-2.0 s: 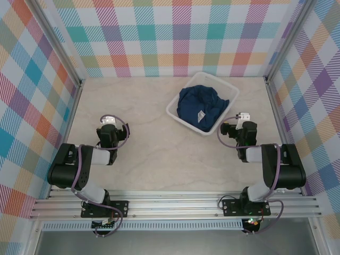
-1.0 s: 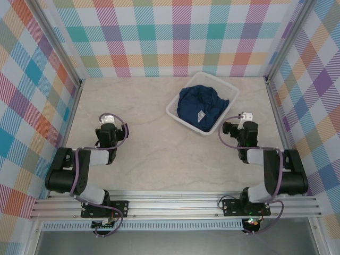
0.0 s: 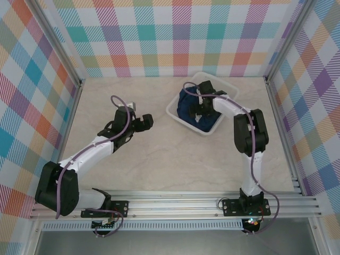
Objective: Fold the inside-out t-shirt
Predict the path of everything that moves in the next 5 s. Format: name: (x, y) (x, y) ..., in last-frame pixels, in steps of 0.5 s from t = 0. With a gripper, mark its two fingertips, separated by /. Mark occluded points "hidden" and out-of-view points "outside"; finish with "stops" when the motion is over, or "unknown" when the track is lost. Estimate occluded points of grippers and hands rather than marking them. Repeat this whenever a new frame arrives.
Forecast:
navy blue t-shirt: (200, 108) (199, 108) (151, 121) (141, 135) (141, 138) (141, 138) (141, 138) (141, 138) (142, 137) (142, 135) (149, 120)
white plastic basket: (202, 104) (202, 103) (202, 103) (202, 103) (202, 103) (231, 101) (260, 99) (264, 98) stops
robot's left gripper: (132, 121)/(149, 118) (124, 125)/(142, 121) (92, 132)/(109, 121) (101, 133)/(118, 123) (109, 133)/(126, 125) (108, 132)/(125, 124) (109, 134)/(126, 126) (113, 143)/(129, 136) (114, 141)/(129, 134) (131, 124)/(131, 124) (125, 82)/(125, 82)
robot's right gripper: (193, 114)/(208, 112) (200, 101)/(201, 101) (150, 100)/(151, 99) (186, 109)/(204, 106) (165, 101)/(182, 99) (202, 103)/(213, 103) (232, 99)/(238, 98) (209, 100)/(220, 95) (160, 127)/(168, 125) (166, 119)/(166, 119) (193, 75)/(193, 74)

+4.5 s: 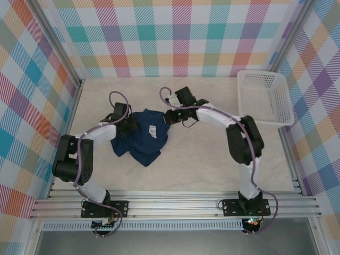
navy blue t-shirt: (142, 135) (149, 120) (155, 104) (167, 101) (182, 115) (189, 122) (189, 122) (189, 122) (176, 117) (162, 112) (151, 115)
robot's left gripper: (131, 124)/(131, 124) (125, 83)/(125, 83) (117, 70)/(117, 70) (117, 44)/(117, 44) (145, 76)/(158, 74) (131, 116)/(144, 114) (129, 141)/(142, 139) (143, 144)/(152, 142) (151, 136)/(157, 135) (147, 121)/(147, 121) (103, 65)/(104, 65)
robot's right gripper: (166, 119)/(166, 119) (193, 75)/(193, 75) (203, 70)/(203, 70) (195, 54)/(195, 54) (213, 75)/(226, 74) (182, 106)/(196, 98) (187, 155)/(200, 147) (196, 147)/(196, 147) (182, 156)/(193, 151) (202, 126)/(202, 126) (220, 81)/(220, 81)

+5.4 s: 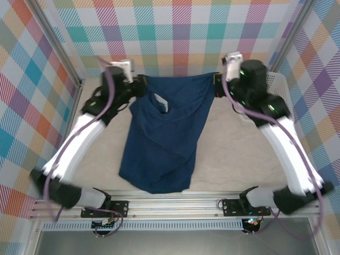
navy blue t-shirt: (167, 133) (174, 145) (174, 145) (171, 139) (172, 141) (172, 141) (172, 140) (171, 123) (169, 96) (172, 111) (175, 127)
robot's left gripper: (140, 80)/(143, 80) (146, 121)/(156, 120) (151, 124)/(156, 124) (151, 114)/(153, 114) (148, 115)/(155, 115) (152, 114)/(160, 114) (157, 112)/(158, 112) (109, 57)/(109, 57) (71, 70)/(71, 70) (100, 52)/(100, 52) (129, 84)/(140, 81)
robot's right gripper: (217, 76)/(217, 76) (212, 101)/(213, 101) (214, 100)/(214, 100) (217, 99)/(217, 99) (218, 95)/(218, 95) (217, 96)/(217, 96) (217, 98)/(217, 98) (251, 60)/(251, 60) (267, 73)/(267, 73) (249, 53)/(249, 53) (210, 83)/(220, 82)

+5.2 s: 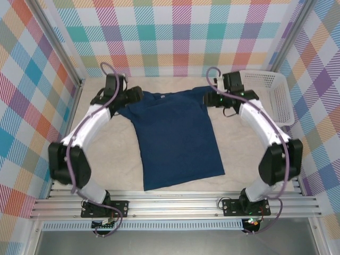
navy blue t-shirt: (176, 133) (176, 133) (176, 133) (176, 133) (175, 132) (175, 131) (174, 131) (173, 130) (173, 129) stops
robot's left gripper: (128, 96)/(140, 93) (178, 159)/(185, 166) (193, 177)/(195, 183) (194, 178)/(194, 178) (192, 163)/(192, 163) (187, 153)/(187, 153) (182, 146)/(182, 146) (179, 136)/(179, 136) (177, 134)/(177, 134) (178, 130)/(179, 130) (176, 131)/(176, 131)
robot's right gripper: (206, 100)/(216, 100) (202, 145)/(211, 147) (207, 141)/(216, 143) (207, 140)/(217, 142) (210, 140)/(219, 142) (198, 156)/(209, 155) (192, 157)/(199, 154) (177, 163)/(180, 161) (179, 145)/(181, 145) (174, 152)/(175, 151) (167, 146)/(168, 145)

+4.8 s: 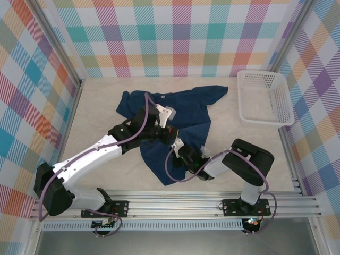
navy blue t-shirt: (172, 127) (172, 126) (171, 124) (171, 121) (173, 119) (176, 120) (176, 120) (175, 121) stops
robot's left gripper: (177, 131)/(177, 131) (173, 132)/(173, 132) (174, 134)/(174, 134) (184, 123)/(184, 123) (175, 119)/(175, 119) (175, 121)/(175, 121) (179, 115)/(179, 115) (178, 100)/(178, 100) (179, 96)/(179, 96) (170, 91)/(170, 91) (147, 86)/(147, 86)
robot's right gripper: (171, 151)/(172, 151) (171, 142)/(172, 142) (170, 137)/(171, 136) (166, 138)/(168, 137) (170, 132)/(175, 130) (172, 129)/(179, 127) (170, 122)/(178, 120) (168, 123)/(179, 121) (165, 122)/(179, 119) (169, 120)/(173, 119) (175, 125)/(175, 125)

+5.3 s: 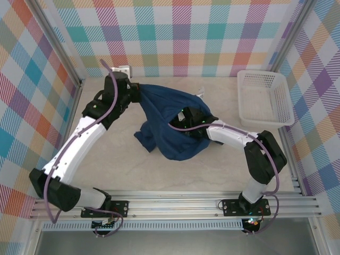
navy blue t-shirt: (174, 123) (173, 123) (170, 121) (171, 117) (170, 114) (186, 124) (182, 129) (180, 128) (178, 131) (175, 136) (174, 138)
robot's left gripper: (134, 86)/(134, 86) (128, 94)/(129, 94) (129, 106)/(129, 106) (130, 113)/(130, 113) (127, 122)/(127, 122) (120, 123)/(130, 119) (169, 113)/(178, 113) (174, 109)/(174, 109) (137, 104)/(137, 104) (135, 144)/(135, 144) (138, 139)/(146, 137)
robot's right gripper: (175, 123)/(175, 123) (175, 120)/(175, 120) (171, 115)/(171, 114) (177, 92)/(178, 92) (183, 91)/(183, 90) (191, 97)/(191, 97) (185, 104)/(185, 104) (187, 106)/(187, 106) (199, 98)/(199, 98) (203, 130)/(203, 130) (206, 142)/(206, 142)

